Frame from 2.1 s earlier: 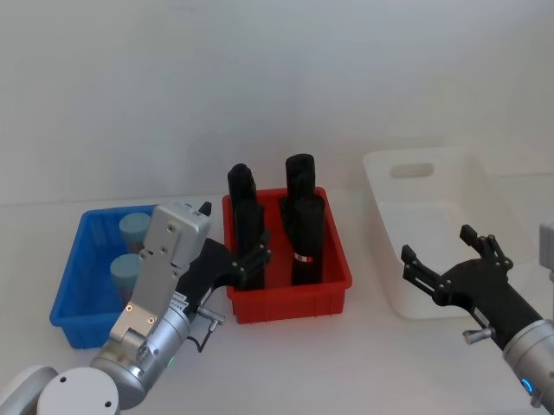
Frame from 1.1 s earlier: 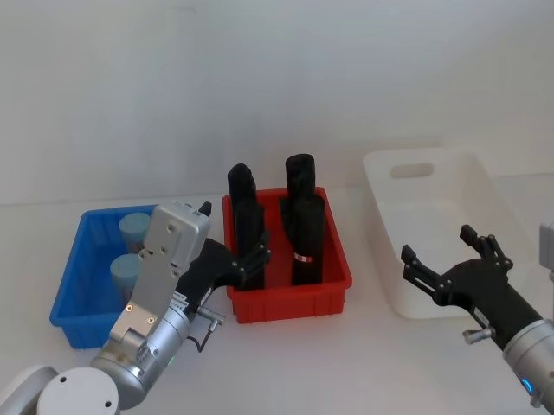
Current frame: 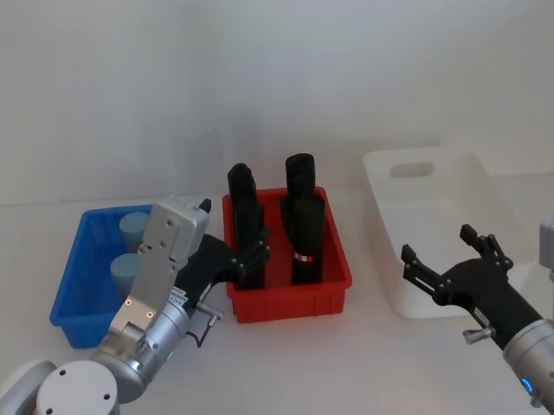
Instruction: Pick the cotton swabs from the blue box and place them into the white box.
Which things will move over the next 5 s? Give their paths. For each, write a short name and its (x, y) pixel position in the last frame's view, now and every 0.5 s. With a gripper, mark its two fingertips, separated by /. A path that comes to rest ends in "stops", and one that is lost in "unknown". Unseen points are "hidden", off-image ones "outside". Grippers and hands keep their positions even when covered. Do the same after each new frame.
cotton swab jar with light blue lid: (131, 281) (131, 281) hidden (131, 281) (131, 281) (131, 281) (131, 281) (130, 280) (129, 274) (143, 252) (166, 221)
robot's left gripper: (206, 207)/(262, 233) (197, 199)/(251, 222) (178, 198)/(231, 215) (147, 212)/(199, 224) (119, 235)/(170, 244) (107, 254)/(157, 261) (103, 262)/(152, 269) (107, 266)/(146, 271) (110, 262)/(142, 267) (115, 230)/(148, 238) (142, 197)/(175, 209)

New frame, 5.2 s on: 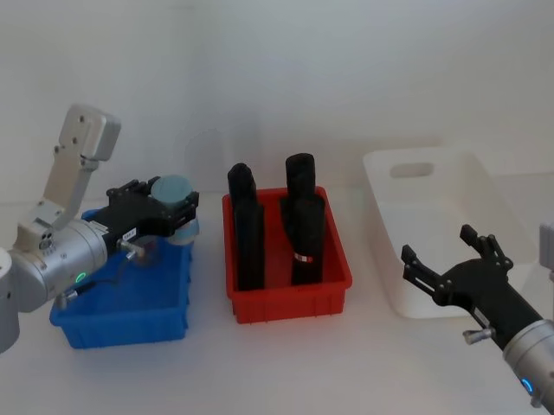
cotton swab jar with light blue lid: (176, 209) (229, 204) (266, 202) (279, 204) (292, 205) (298, 206) stops
robot's left gripper: (160, 186)/(193, 200) (213, 174)/(242, 193) (264, 173)/(291, 197) (283, 173)/(309, 199) (288, 173)/(314, 200) stops
robot's right gripper: (405, 251)/(462, 231) (405, 251)/(462, 231) (405, 251)/(462, 231) (386, 258)/(440, 232) (339, 268)/(388, 230) (294, 262)/(339, 215) (282, 253)/(326, 205) (289, 253)/(332, 207) (294, 243)/(338, 198) (289, 238)/(328, 197) (287, 233)/(313, 206)

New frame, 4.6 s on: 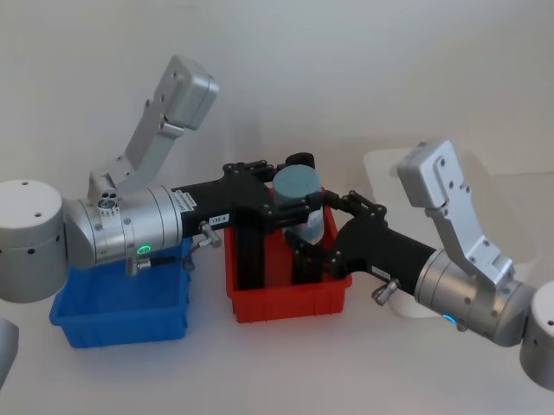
cotton swab jar with light blue lid: (299, 206) (296, 207) (305, 207) (351, 200) (418, 191) (440, 198) (439, 217) (429, 266) (427, 276) stops
robot's left gripper: (290, 174)/(316, 200) (288, 172)/(317, 202) (283, 168)/(321, 208) (283, 168)/(321, 208) (283, 168)/(321, 208) (283, 168)/(321, 208) (283, 168)/(321, 208) (283, 168)/(321, 208) (283, 168)/(321, 208) (283, 168)/(321, 208) (272, 167)/(309, 209)
robot's right gripper: (287, 237)/(325, 198) (286, 234)/(312, 206) (295, 234)/(321, 207) (340, 226)/(368, 202) (404, 213)/(435, 196) (434, 214)/(465, 203) (422, 228)/(452, 219) (405, 237)/(451, 224) (405, 234)/(451, 220) stops

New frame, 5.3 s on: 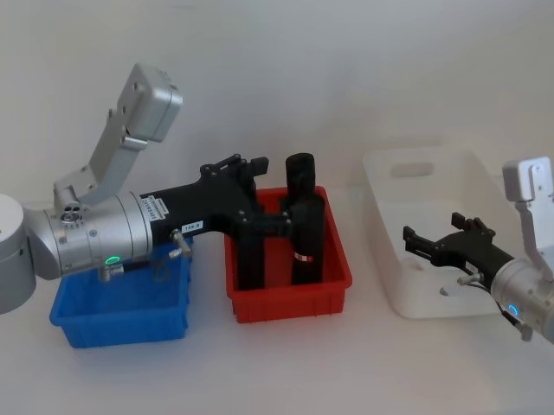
robot's left gripper: (264, 167)/(300, 212) (259, 167)/(294, 213) (257, 168)/(293, 215) (249, 176)/(291, 218) (238, 185)/(285, 223) (224, 196)/(276, 228) (210, 208)/(266, 235) stops
robot's right gripper: (406, 232)/(452, 218) (406, 232)/(452, 218) (406, 234)/(452, 219) (405, 242)/(455, 225) (405, 249)/(459, 229) (405, 251)/(462, 231) (405, 251)/(462, 230) (405, 251)/(462, 231) (405, 251)/(461, 231) (390, 253)/(443, 229) (359, 247)/(405, 220)

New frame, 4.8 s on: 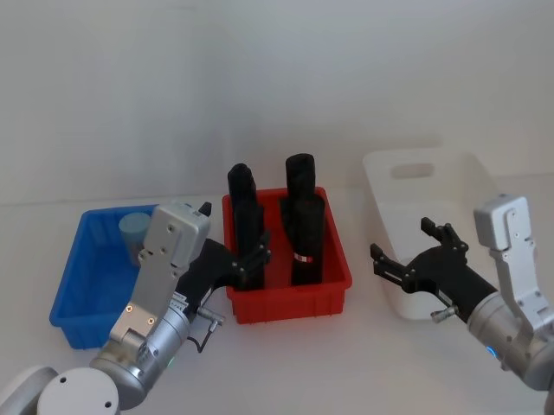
black roll with red label: (306, 239) (306, 239) (306, 239) (306, 236) (306, 220) (311, 200) (337, 168) (383, 148) (425, 154) (442, 183) (447, 229)
robot's right gripper: (372, 249)/(420, 223) (335, 246)/(377, 217) (304, 243)/(342, 213) (292, 235)/(321, 211) (291, 221)/(310, 206) (300, 191)/(321, 176) (327, 155)/(352, 141) (376, 134)/(403, 122) (418, 142)/(445, 132) (431, 161)/(459, 151) (426, 172)/(476, 154)

